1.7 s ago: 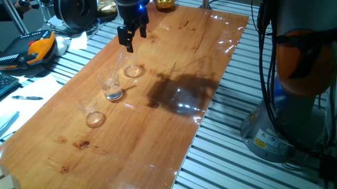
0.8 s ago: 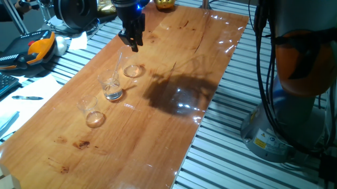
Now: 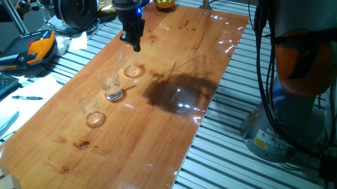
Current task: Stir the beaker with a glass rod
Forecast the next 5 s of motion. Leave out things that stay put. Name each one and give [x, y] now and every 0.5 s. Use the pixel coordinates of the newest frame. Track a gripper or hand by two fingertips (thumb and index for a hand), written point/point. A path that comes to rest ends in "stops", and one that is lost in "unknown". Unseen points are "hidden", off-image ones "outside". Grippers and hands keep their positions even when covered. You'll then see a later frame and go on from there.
human hand: [26, 6]/[31, 8] [26, 7]/[30, 8] [25, 7]/[29, 8] [24, 7]/[28, 8] [24, 6]/[28, 8] [25, 6]/[29, 8] [27, 5]/[33, 8] [29, 5]/[35, 8] [30, 4]/[37, 8] stops
gripper: [137, 50]/[137, 50] [135, 50]/[135, 50] [130, 51]/[130, 51] [128, 52]/[128, 52] [127, 52]/[127, 52] [127, 51]/[127, 51] [127, 52]/[127, 52] [127, 52]/[127, 52] [126, 51]/[126, 51] stops

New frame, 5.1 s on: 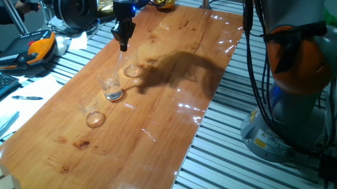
gripper: [123, 50]/[123, 50] [123, 50]/[124, 49] [120, 51]/[126, 48] [117, 52]/[128, 48] [118, 54]/[126, 51] [117, 55]/[124, 52] [116, 54]/[124, 52] [115, 54]/[123, 52] [115, 55]/[122, 53] [115, 56]/[123, 54] [117, 56]/[122, 55]

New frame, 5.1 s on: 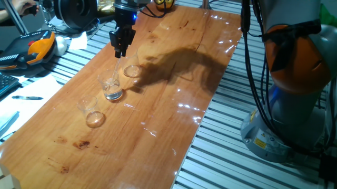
human hand: [25, 7]/[36, 4] [26, 8]/[36, 5] [26, 8]/[36, 5] [26, 8]/[36, 4] [25, 7]/[35, 3] [23, 7]/[33, 3] [20, 7]/[30, 6] [18, 8]/[28, 7] [17, 9]/[27, 9] stops
gripper: [117, 57]/[122, 55] [118, 58]/[122, 57] [119, 57]/[121, 57] [118, 57]/[120, 57] [118, 56]/[120, 56] [116, 55]/[118, 55] [111, 55]/[113, 54] [110, 56]/[111, 55] [106, 56]/[108, 55] stops

